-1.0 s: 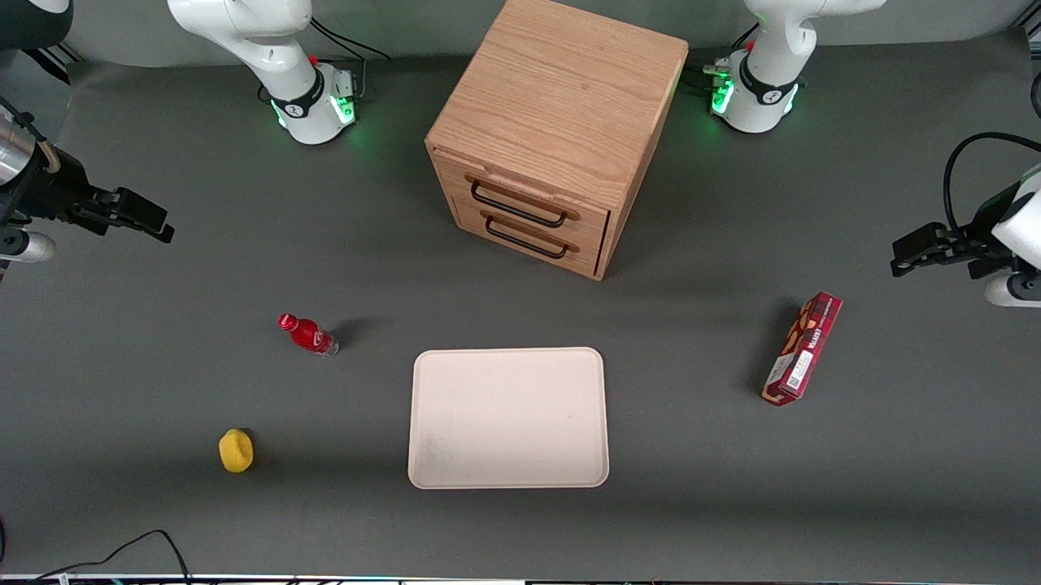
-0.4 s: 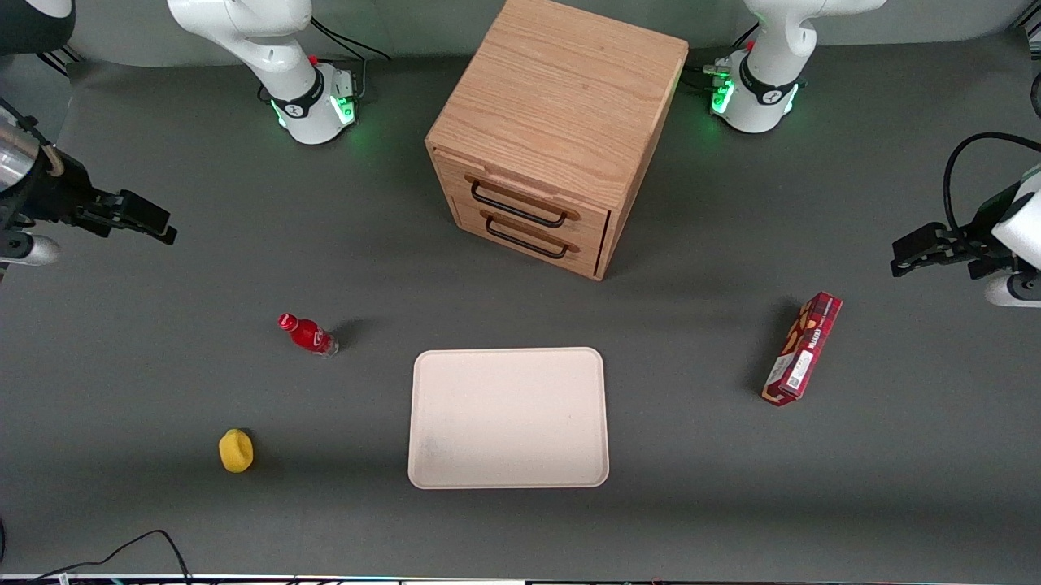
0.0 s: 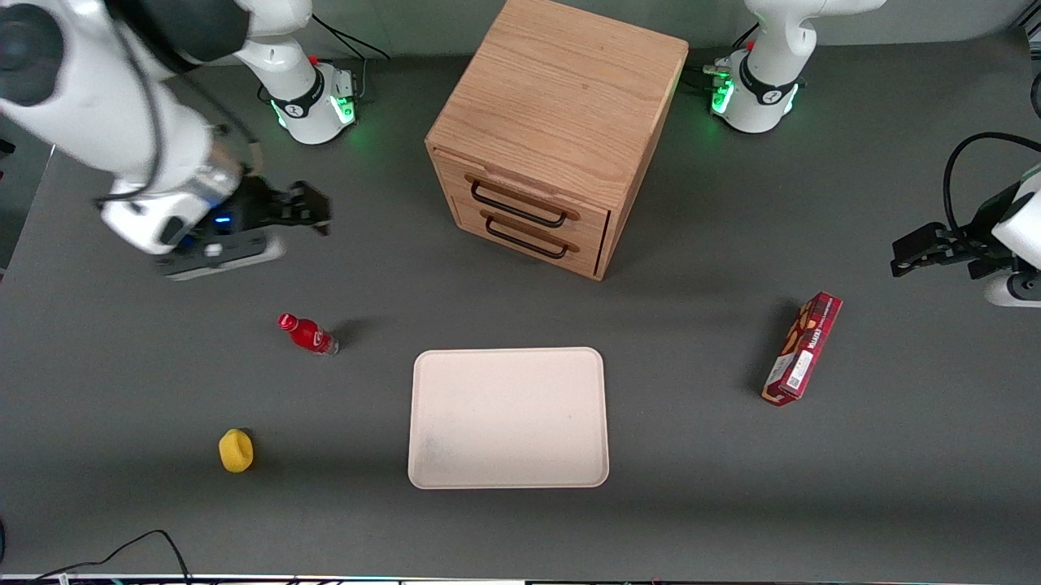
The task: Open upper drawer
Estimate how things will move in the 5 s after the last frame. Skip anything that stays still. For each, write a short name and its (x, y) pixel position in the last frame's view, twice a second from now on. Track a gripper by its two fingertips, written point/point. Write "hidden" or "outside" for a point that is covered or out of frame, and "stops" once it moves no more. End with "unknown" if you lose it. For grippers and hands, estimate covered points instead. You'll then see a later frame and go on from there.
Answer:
wooden upper drawer with black handle: (551, 128) (551, 128) (551, 128) (551, 128) (551, 130) (546, 142) (530, 176) (519, 198) (510, 218) (500, 239) (491, 258)
gripper: (241, 246)/(302, 235) (413, 253)/(454, 212) (480, 248)/(505, 199) (497, 251)/(519, 203) (501, 257)/(522, 211) (496, 271)/(517, 225) (466, 306)/(489, 260) (447, 332)/(473, 286) (423, 359)/(451, 313) (404, 376)/(433, 329) (405, 381)/(436, 333)

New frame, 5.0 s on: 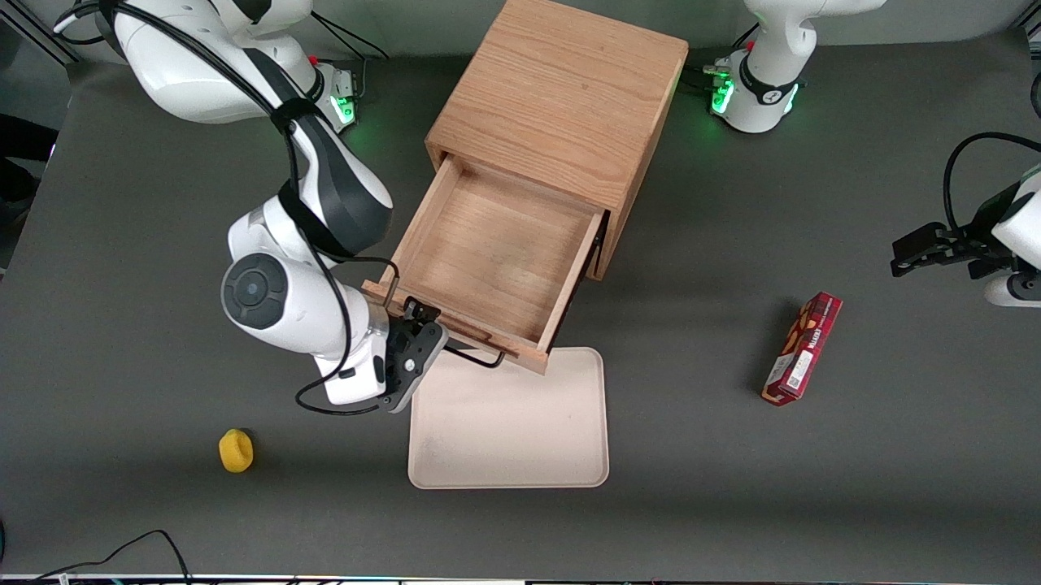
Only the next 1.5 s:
gripper: (405, 380)/(436, 333) (321, 365)/(373, 334) (161, 258)/(217, 271) (145, 245)/(196, 259)

